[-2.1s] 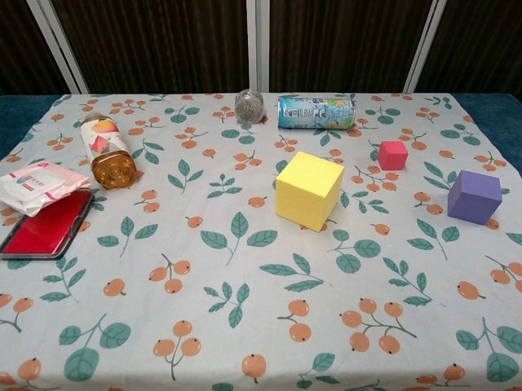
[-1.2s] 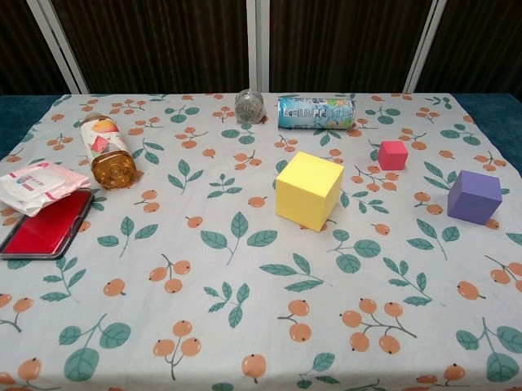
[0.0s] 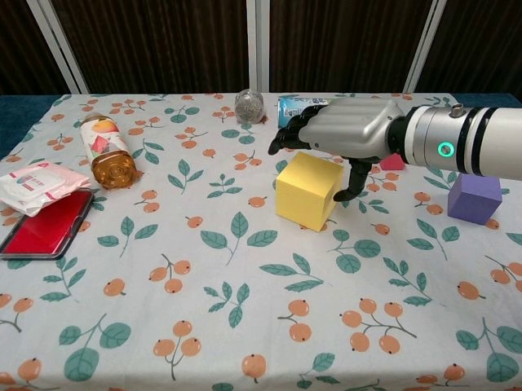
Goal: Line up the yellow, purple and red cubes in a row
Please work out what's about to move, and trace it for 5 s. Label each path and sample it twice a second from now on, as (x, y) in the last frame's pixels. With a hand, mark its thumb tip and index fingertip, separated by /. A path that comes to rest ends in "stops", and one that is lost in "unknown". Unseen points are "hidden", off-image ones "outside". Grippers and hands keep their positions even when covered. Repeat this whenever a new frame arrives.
yellow cube: (309, 190) (303, 181) (303, 171) (291, 175) (291, 175) (290, 176) (283, 182) stops
right robot hand: (334, 198)/(271, 152) (321, 191)/(279, 152) (316, 183)/(287, 136) (315, 179)/(283, 116) (343, 164)/(306, 93) (320, 168)/(282, 101) (309, 187)/(265, 118) (376, 171)/(338, 100) (462, 178)/(436, 121) (486, 206)/(467, 165) (480, 202)/(464, 166)

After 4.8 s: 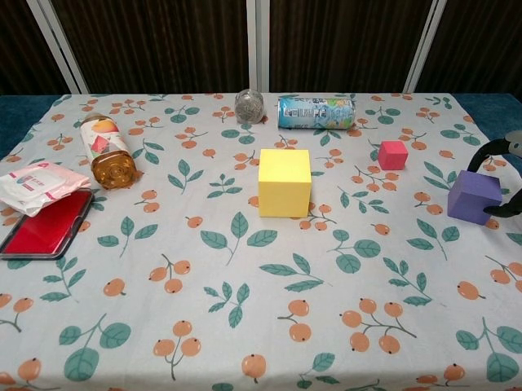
purple cube: (474, 197) (463, 180) (383, 168) (350, 177) (339, 184) (330, 185) (327, 186) stops
right robot hand: (485, 210)/(470, 173) (473, 192)/(458, 157) (395, 177)/(374, 145) (360, 185)/(342, 154) (348, 193)/(330, 161) (339, 194)/(322, 162) (336, 195)/(319, 164) (333, 195)/(314, 162) (359, 181)/(334, 139) (410, 157)/(388, 119) (404, 159)/(388, 134)

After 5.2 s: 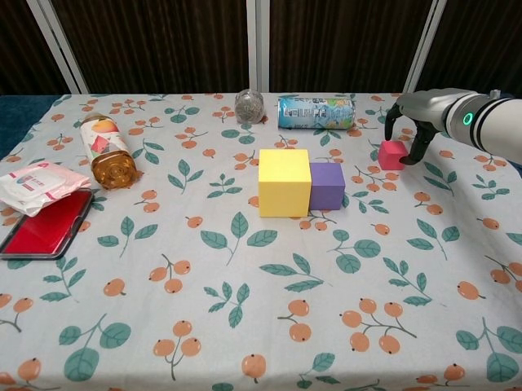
red cube: (392, 155) (396, 156) (392, 168) (366, 184) (359, 188) (356, 189) stops
right robot hand: (401, 160)/(388, 139) (404, 157)/(396, 142) (400, 169)/(390, 152) (374, 186)/(364, 168) (366, 191)/(356, 172) (362, 192)/(352, 172) (361, 193)/(349, 172) (376, 191)/(360, 166) (396, 189)/(376, 162) (391, 200)/(370, 177) (385, 210)/(366, 185)

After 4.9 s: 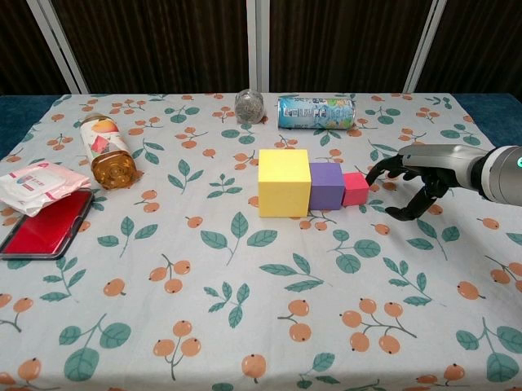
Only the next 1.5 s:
right robot hand: (387, 210)/(367, 185) (378, 212)/(360, 187) (416, 177)/(393, 150) outside

